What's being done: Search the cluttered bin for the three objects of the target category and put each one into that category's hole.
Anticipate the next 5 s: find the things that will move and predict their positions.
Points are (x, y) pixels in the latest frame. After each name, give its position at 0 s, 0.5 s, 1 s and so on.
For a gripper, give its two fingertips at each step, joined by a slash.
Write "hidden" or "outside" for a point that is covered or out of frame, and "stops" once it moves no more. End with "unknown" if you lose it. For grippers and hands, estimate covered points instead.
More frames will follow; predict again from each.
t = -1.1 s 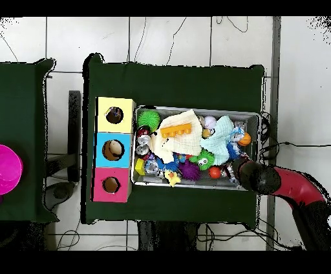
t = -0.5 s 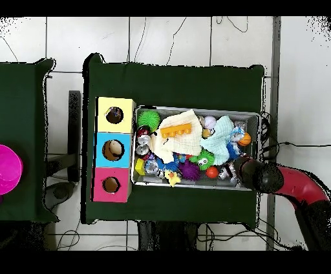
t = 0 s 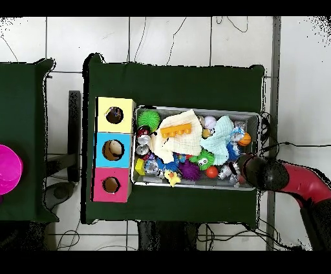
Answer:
blue spiky ball with eyes: (231, 151) (230, 151) (231, 153) (232, 153) (233, 151) (233, 151) (233, 149) (236, 142) (232, 141) (218, 148) (203, 158)
crumpled blue and silver wrapper: (237, 135) (237, 135) (237, 135) (237, 134) (237, 134) (237, 134) (237, 133) (238, 126) (251, 123) stops
gripper: (231, 160)/(239, 156) (237, 154)/(246, 150) (238, 154)/(246, 151) (236, 155)/(244, 152) (237, 153)/(243, 150) (240, 150)/(240, 150) (242, 149)/(242, 149) (244, 146)/(244, 146) (242, 145)/(242, 145) (225, 153)/(225, 153) (207, 169)/(212, 164)

